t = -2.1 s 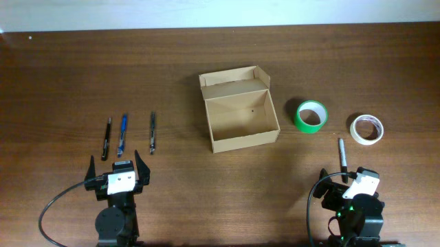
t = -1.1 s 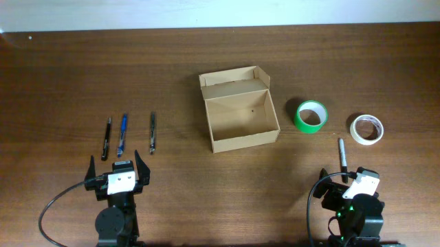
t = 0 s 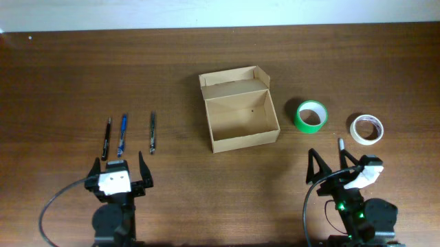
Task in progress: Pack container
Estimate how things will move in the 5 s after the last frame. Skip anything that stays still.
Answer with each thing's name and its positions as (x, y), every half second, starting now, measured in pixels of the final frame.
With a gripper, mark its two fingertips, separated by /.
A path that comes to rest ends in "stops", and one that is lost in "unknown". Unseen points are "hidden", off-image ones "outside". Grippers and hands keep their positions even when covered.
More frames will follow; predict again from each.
green tape roll: (311, 117) (311, 117) (311, 117) (311, 117) (310, 117) (294, 77) (253, 82) (232, 99) (228, 106) (224, 112) (221, 117)
robot's left gripper: (100, 159)/(139, 153) (87, 113)/(131, 112) (108, 99)/(142, 99) (112, 103)/(144, 102) stops
robot's right gripper: (313, 150)/(341, 151) (321, 103)/(358, 105) (314, 88)/(343, 98) (314, 112)/(335, 121) (321, 124)/(322, 124) (325, 78)/(325, 78) (255, 82)/(255, 82) (243, 105)/(243, 105) (240, 112)/(241, 112) (235, 111)/(235, 111) (235, 115)/(240, 113)

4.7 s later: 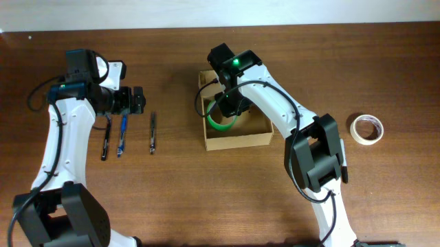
white tape roll: (366, 130) (366, 130) (366, 130) (366, 130) (364, 131) (363, 132) (360, 123) (336, 88) (250, 104) (235, 104) (225, 110)
robot's right gripper: (233, 112)/(235, 112) (240, 111)/(247, 108) (337, 76)/(359, 74) (382, 102)/(403, 111) (371, 137)/(387, 151) (367, 133)/(381, 148) (366, 145)/(366, 145) (348, 82)/(348, 82) (258, 101)/(259, 101) (247, 97)/(248, 97) (238, 104)/(238, 104)

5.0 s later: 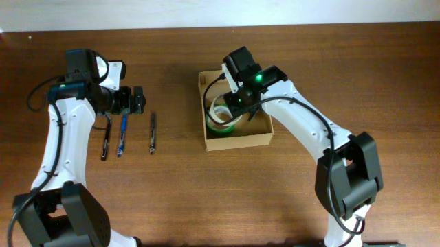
white tape roll: (225, 110) (221, 115) (220, 117) (220, 119) stops
gray marker with black cap: hidden hidden hidden hidden (343, 161) (343, 161) (343, 161) (343, 161) (340, 158) (337, 156) (325, 110)
robot's right gripper: (238, 104)/(238, 104) (232, 111)/(232, 110) (228, 119)/(238, 114) (251, 65)/(270, 57) (347, 91)/(382, 89) (339, 153)/(367, 163) (331, 152)/(353, 158) (336, 152)/(358, 153) (332, 158)/(351, 159) (339, 157)/(340, 157) (343, 118)/(343, 118)

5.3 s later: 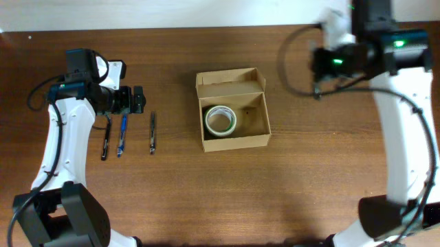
gray marker with black cap: (315, 70) hidden hidden hidden (230, 131) hidden (232, 141) stops
robot's left gripper: (112, 103)/(144, 102) (112, 103)/(144, 102) (112, 103)/(144, 102) (112, 103)/(144, 102) (112, 103)/(144, 102) (112, 103)/(144, 102) (112, 103)/(144, 102) (110, 93)/(142, 93) (112, 104)/(145, 104) (64, 114)/(104, 112) (84, 129)/(108, 130)
robot's right gripper: (315, 68)/(315, 67) (226, 94)/(227, 94) (226, 108)/(226, 108) (230, 121)/(230, 121) (226, 126)/(226, 126) (230, 143)/(230, 135) (227, 134)/(227, 123) (318, 48)/(345, 34) (401, 80)/(434, 96) (372, 97)/(405, 115) (370, 98)/(402, 116)

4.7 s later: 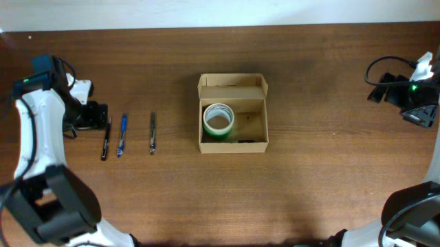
black pen: (107, 139) (107, 139) (107, 139) (105, 133) (97, 63) (153, 90) (209, 116) (232, 132) (232, 139) stops
robot's left gripper: (76, 128)/(107, 126) (91, 136)/(113, 137) (100, 142)/(112, 142) (106, 142)/(106, 142) (102, 62)/(102, 62) (221, 84)/(221, 84) (228, 124)/(228, 124) (229, 134)/(229, 134) (230, 130)/(232, 143) (195, 87)/(207, 107) (94, 105)/(119, 106)

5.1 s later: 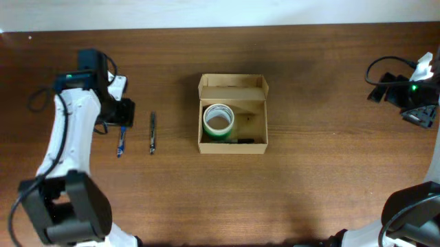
blue pen: (122, 135) (122, 135) (122, 135) (124, 136) (129, 88) (200, 96) (233, 118) (230, 132) (229, 137) stops
robot's left gripper: (106, 120)/(129, 121) (116, 134)/(136, 136) (118, 136)/(134, 137) (126, 137)/(126, 137) (124, 103)/(124, 103) (223, 86)/(223, 86) (231, 127)/(231, 127) (229, 134)/(229, 134) (230, 133)/(230, 136) (224, 130)/(226, 136) (129, 70)/(146, 82)

